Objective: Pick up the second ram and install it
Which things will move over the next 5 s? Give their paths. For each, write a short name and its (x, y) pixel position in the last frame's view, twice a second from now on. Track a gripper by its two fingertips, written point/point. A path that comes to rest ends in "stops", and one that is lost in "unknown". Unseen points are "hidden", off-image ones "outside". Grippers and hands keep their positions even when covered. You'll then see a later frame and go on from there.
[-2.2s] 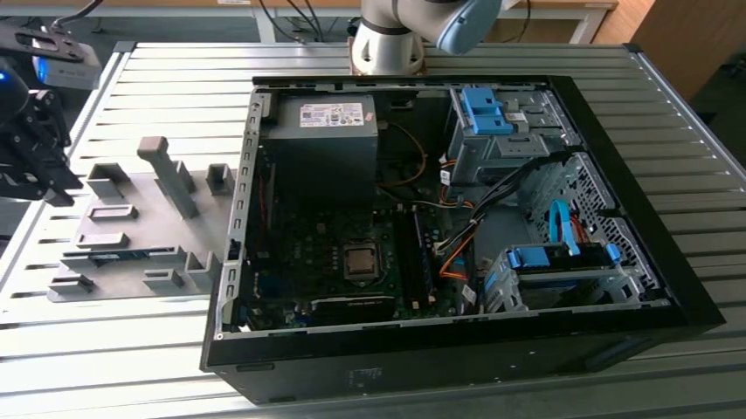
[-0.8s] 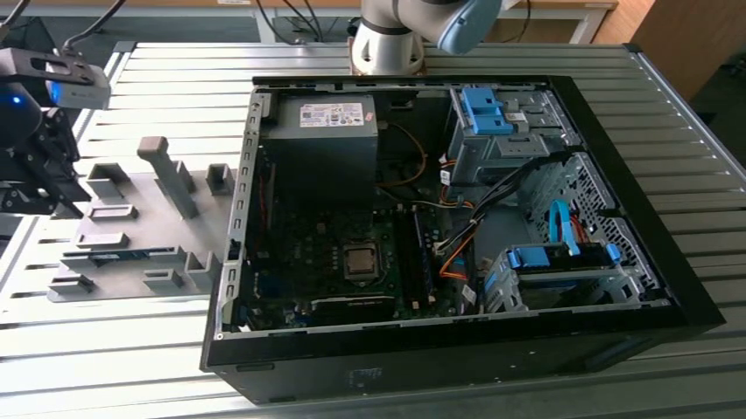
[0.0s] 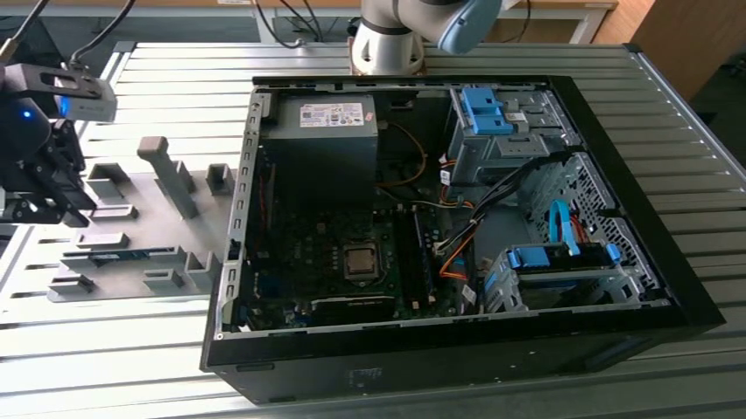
gripper: (88, 211)/(82, 226) (89, 212)/(83, 227) (91, 214)/(85, 229) (95, 219)/(89, 234) (98, 223)/(92, 238) (98, 224)/(92, 239) (98, 226)/(92, 242) (101, 231)/(95, 246) (105, 234)/(99, 249) stops

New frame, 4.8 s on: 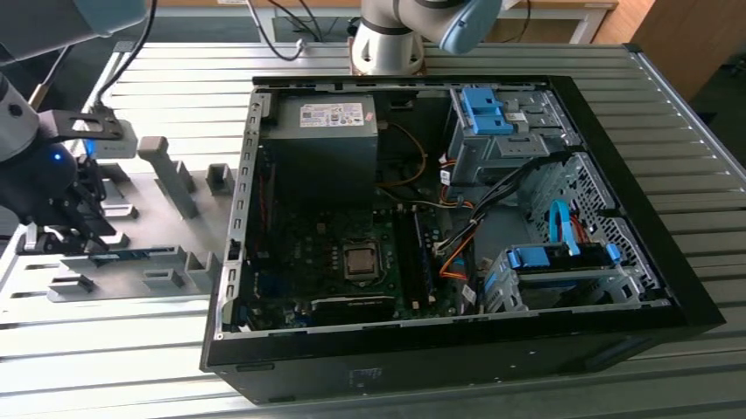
gripper: (107, 236)/(102, 251) (111, 239)/(106, 254) (114, 242)/(109, 257) (118, 246)/(112, 261) (118, 247)/(113, 261) (118, 250)/(115, 259) stops

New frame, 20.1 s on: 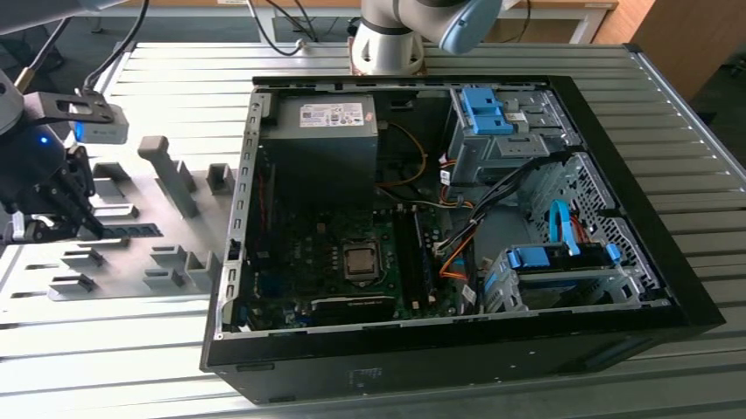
green RAM stick: (100, 233) (98, 229) (95, 227) (93, 225) (93, 225) (91, 221) (88, 218) (85, 215) (83, 213) (80, 210) (77, 207)
gripper: (96, 235)/(95, 238) (94, 232)/(92, 236) (91, 230)/(90, 233) (89, 228)/(88, 231) (88, 227)/(87, 230) (87, 225)/(85, 228) (84, 222)/(82, 226) (80, 219)/(79, 222) (78, 216)/(76, 219) (74, 213)/(73, 216) (72, 210)/(70, 214)

